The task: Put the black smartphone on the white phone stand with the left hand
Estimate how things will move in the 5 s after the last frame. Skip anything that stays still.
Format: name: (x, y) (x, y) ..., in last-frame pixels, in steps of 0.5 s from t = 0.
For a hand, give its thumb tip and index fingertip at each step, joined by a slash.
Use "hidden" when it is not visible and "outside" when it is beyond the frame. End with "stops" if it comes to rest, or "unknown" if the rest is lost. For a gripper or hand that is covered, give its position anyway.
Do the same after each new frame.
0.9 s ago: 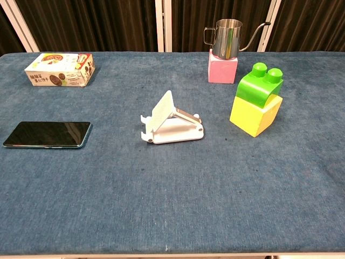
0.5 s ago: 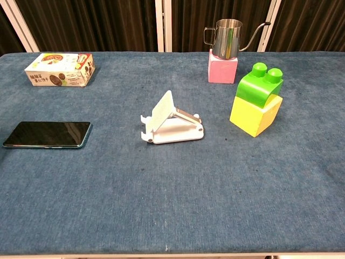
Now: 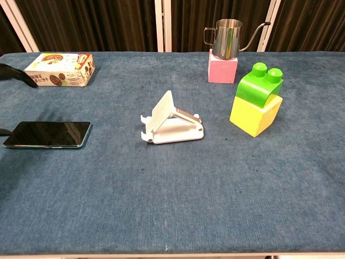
black smartphone: (49, 134) (49, 134) (49, 134) (51, 132) (59, 124) (63, 112) (86, 72) (132, 65) (156, 66) (161, 80) (162, 89)
left robot hand: (12, 133)/(37, 86) (46, 151)/(68, 111) (53, 153)/(70, 119) (59, 149)/(73, 119) (68, 136)/(76, 107) (72, 125)/(85, 101) (94, 80)/(97, 53) (141, 71)/(140, 47) (167, 72)/(163, 49) (173, 86)/(168, 60) (174, 94)/(170, 70)

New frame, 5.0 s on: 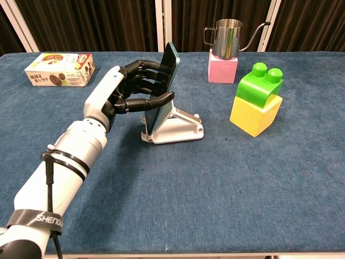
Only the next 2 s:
black smartphone: (162, 89) (166, 94) (168, 98) stops
left robot hand: (174, 94)/(170, 70) (175, 99)/(165, 70) (167, 101)/(153, 59) (154, 99)/(140, 43) outside

